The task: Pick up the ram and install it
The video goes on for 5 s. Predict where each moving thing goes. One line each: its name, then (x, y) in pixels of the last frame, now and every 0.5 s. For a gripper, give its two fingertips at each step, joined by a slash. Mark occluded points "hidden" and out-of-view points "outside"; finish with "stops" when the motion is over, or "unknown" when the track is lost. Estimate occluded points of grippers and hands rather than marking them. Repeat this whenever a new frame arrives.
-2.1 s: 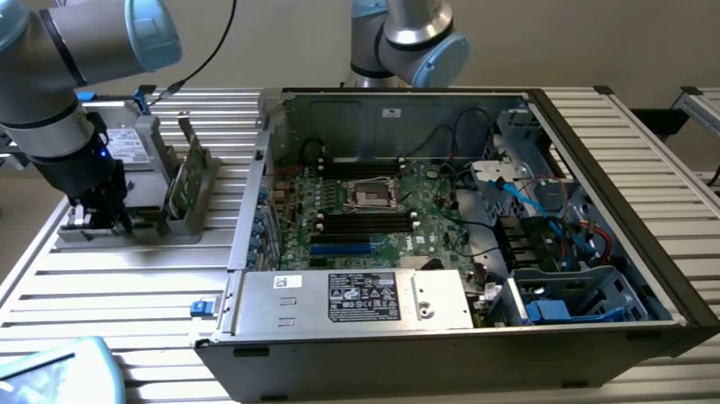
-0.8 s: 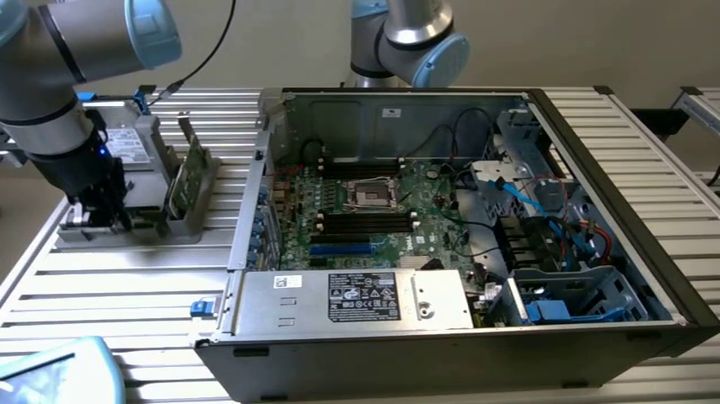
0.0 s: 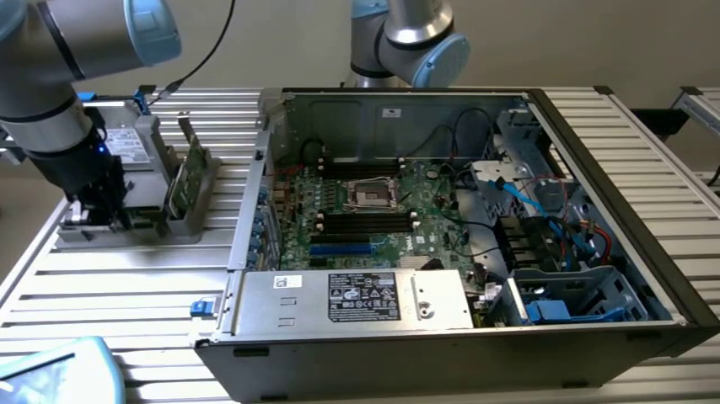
green RAM stick: (109, 230) (109, 229) (108, 228) (107, 226) (105, 224) (101, 218) (96, 211) (91, 205) (84, 195) (76, 183) (82, 169)
gripper: (120, 224)/(119, 226) (119, 223)/(118, 225) (118, 222)/(118, 224) (117, 220)/(116, 222) (116, 219)/(115, 221) (114, 216)/(113, 218) (111, 212)/(110, 214) (105, 203)/(104, 205) (97, 192)/(96, 194) (90, 180)/(89, 182) (93, 167)/(92, 170)

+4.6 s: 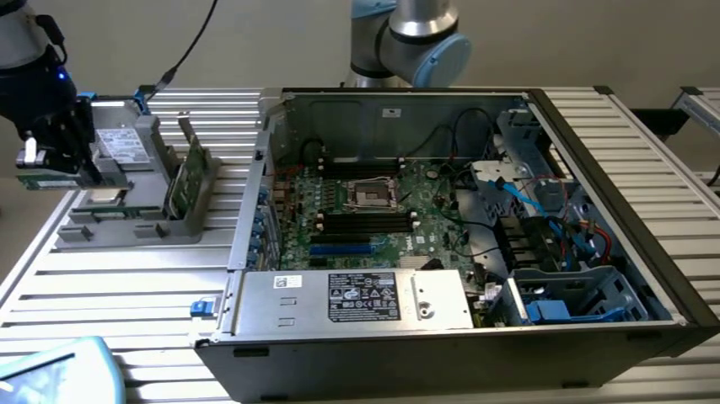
green RAM stick: (74, 181) (83, 167) (92, 152) (102, 138) (111, 124) (123, 111) (139, 106) (158, 100) (179, 94) (199, 91) (219, 87)
gripper: (90, 178)/(89, 180) (95, 165)/(93, 167) (104, 151)/(103, 153) (115, 136)/(114, 139) (128, 123)/(127, 125) (142, 110)/(141, 112) (160, 102)/(159, 105) (179, 98)/(178, 100) (198, 93)/(198, 95) (218, 86)/(217, 88) (238, 82)/(237, 84)

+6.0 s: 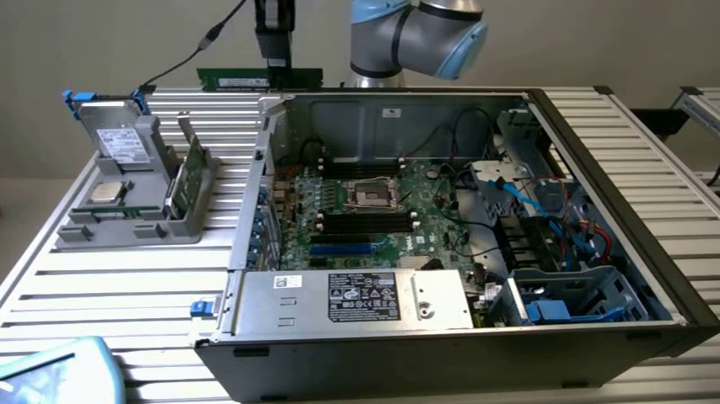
green RAM stick: (260, 80) (281, 78) (302, 77) (322, 76) (339, 77) (356, 77) (373, 77) (384, 79) stops
gripper: (279, 78)/(279, 80) (299, 77)/(299, 79) (320, 76)/(320, 78) (340, 75)/(341, 77) (361, 74)/(361, 76) (381, 73)/(381, 75) (399, 73)/(399, 75) (401, 77)/(401, 79) stops

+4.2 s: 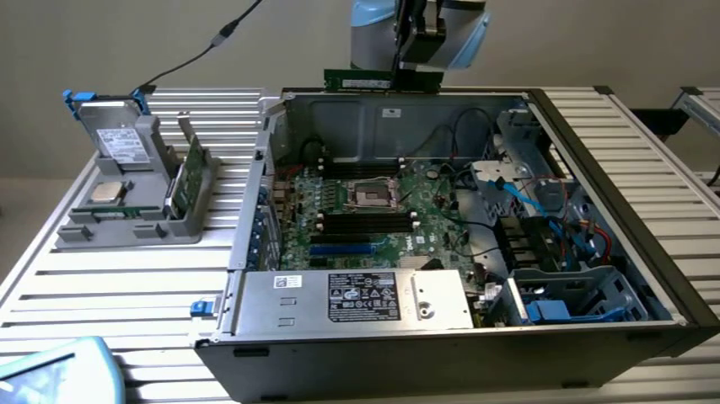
green RAM stick: (384, 81) (384, 81) (384, 81) (382, 82) (379, 84) (376, 89) (374, 94) (374, 100) (374, 107) (375, 114) (376, 120)
gripper: (401, 80)/(401, 82) (401, 80)/(401, 82) (401, 80)/(401, 82) (401, 80)/(401, 82) (397, 83)/(397, 85) (394, 87)/(394, 89) (391, 91)/(391, 94) (391, 97)/(391, 99) (391, 104)/(392, 106) (391, 111)/(392, 113) (392, 117)/(392, 119)

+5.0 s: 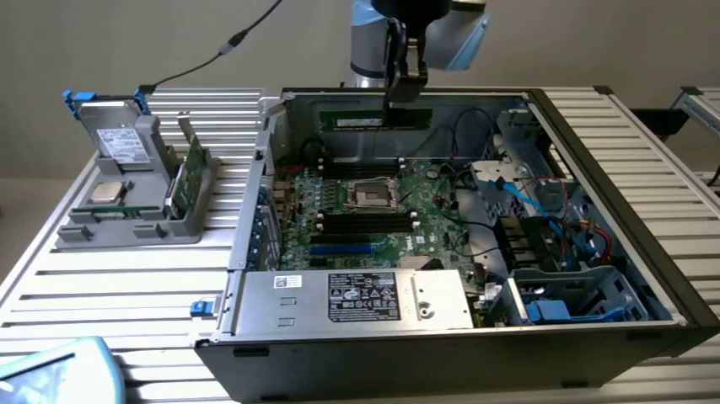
green RAM stick: (376, 120) (376, 126) (376, 132) (377, 139) (377, 145) (376, 149) (375, 154) (374, 158) (373, 164) (372, 169) (372, 174)
gripper: (392, 117)/(392, 119) (397, 123)/(397, 125) (396, 130)/(396, 132) (395, 136)/(395, 138) (394, 141)/(394, 143) (391, 146)/(392, 148) (390, 151)/(390, 153) (389, 156)/(390, 158) (389, 161)/(389, 163) (388, 167)/(388, 169) (388, 172)/(388, 173)

